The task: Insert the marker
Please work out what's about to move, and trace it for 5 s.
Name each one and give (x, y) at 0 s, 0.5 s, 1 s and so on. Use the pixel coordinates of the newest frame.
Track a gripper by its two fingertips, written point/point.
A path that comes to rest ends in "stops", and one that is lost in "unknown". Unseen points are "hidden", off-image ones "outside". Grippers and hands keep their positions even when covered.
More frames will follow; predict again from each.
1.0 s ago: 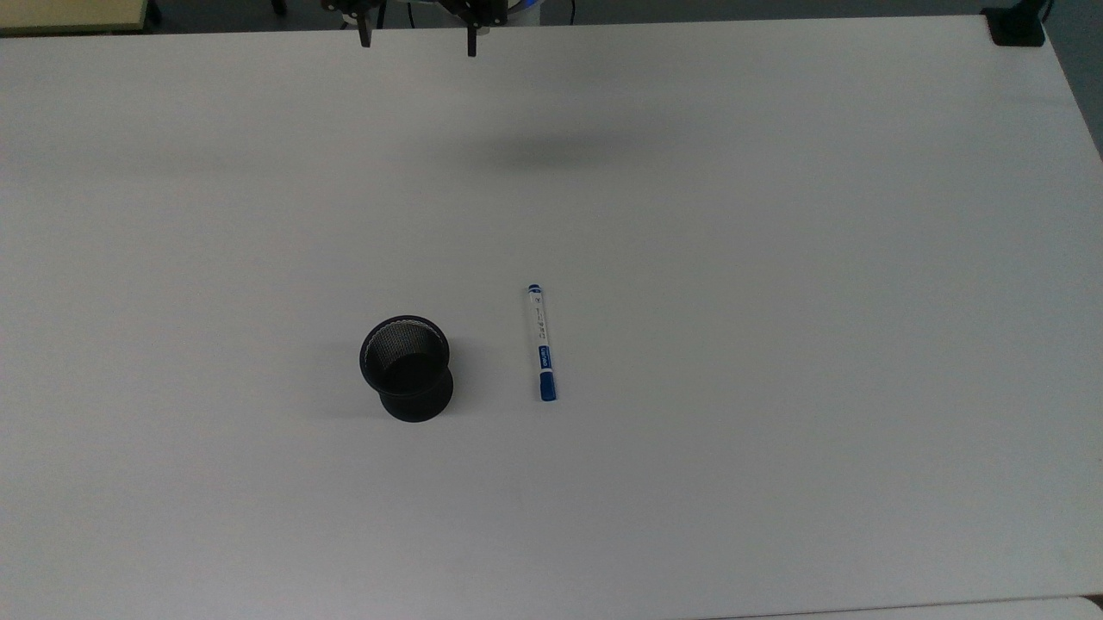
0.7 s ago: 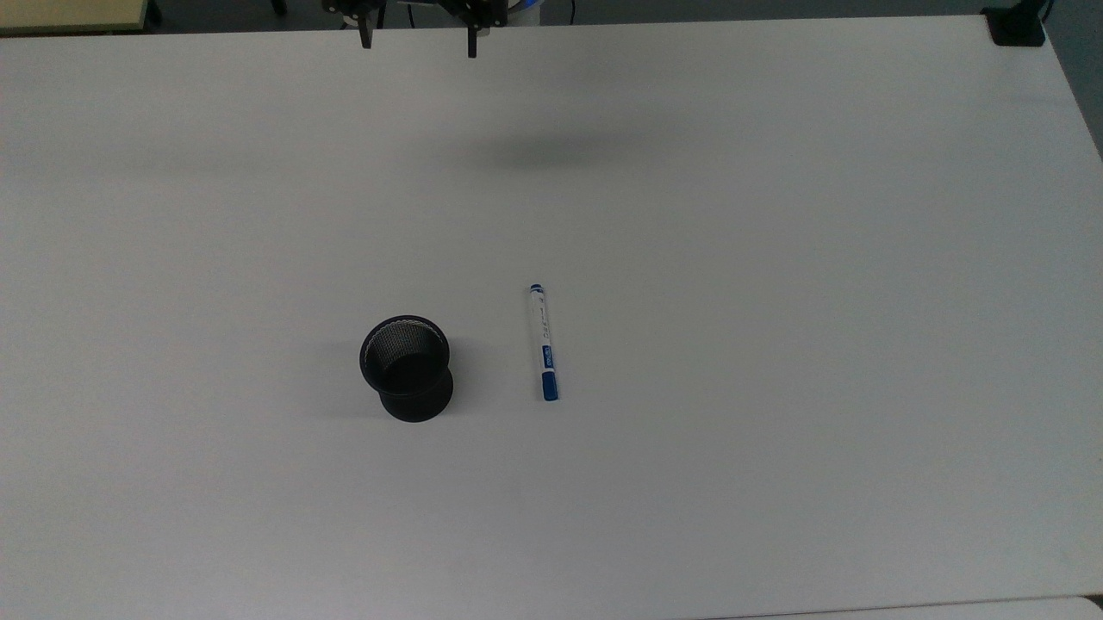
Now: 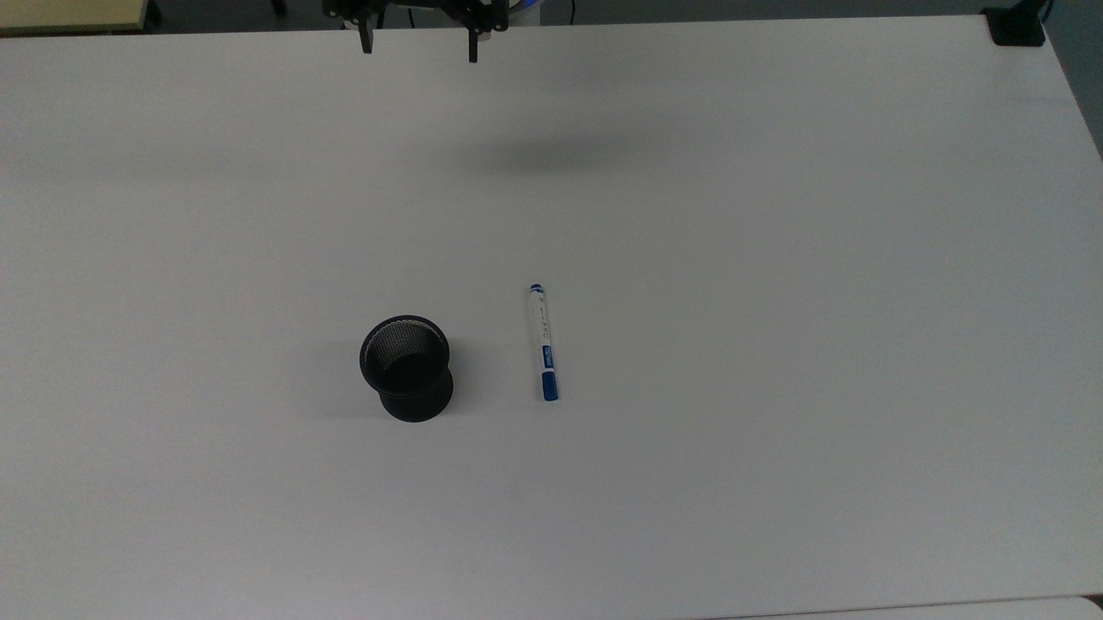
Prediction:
blue and white marker: (545, 343) (545, 343) (545, 343) (545, 343) (536, 343) (528, 338) (504, 327) (437, 322) (368, 348) (383, 372) (389, 374)
gripper: (374, 46)/(469, 54) (405, 145)/(497, 147) (465, 263)/(551, 258) (496, 338)/(574, 336) (514, 371)/(557, 375) (528, 376)/(541, 378) (501, 359)/(516, 361) (415, 345)/(431, 350) (341, 372)/(357, 377) (361, 400)/(377, 404) (346, 395)/(403, 409)

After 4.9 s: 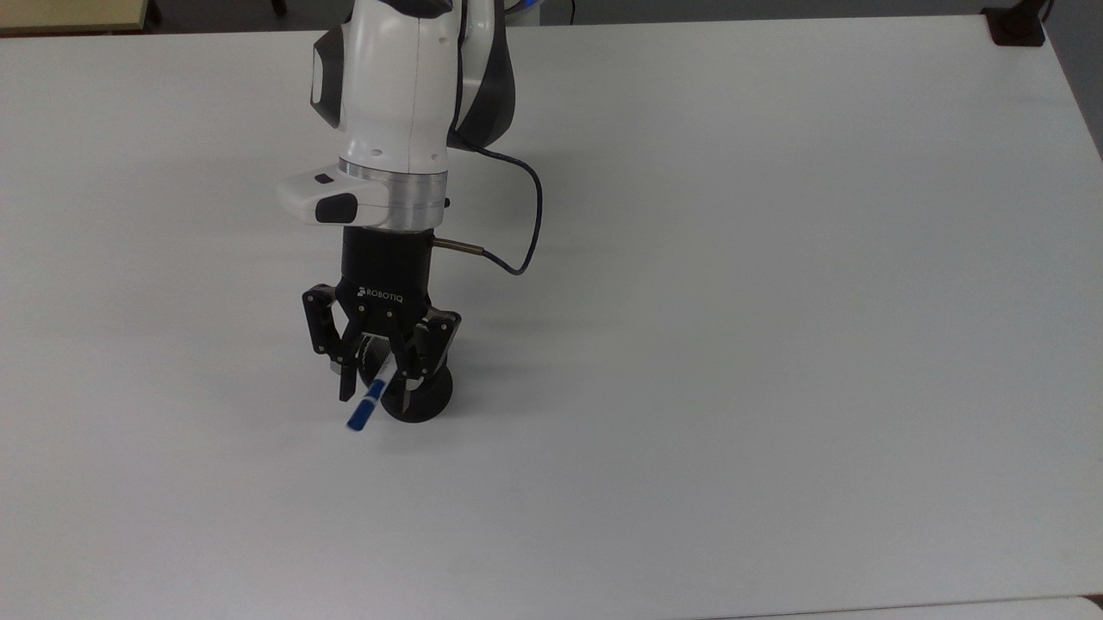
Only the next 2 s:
gripper: (352, 399)/(397, 409) (342, 377)/(431, 398) (428, 326)/(517, 351) (447, 198)/(541, 207) (403, 86)/(498, 89)

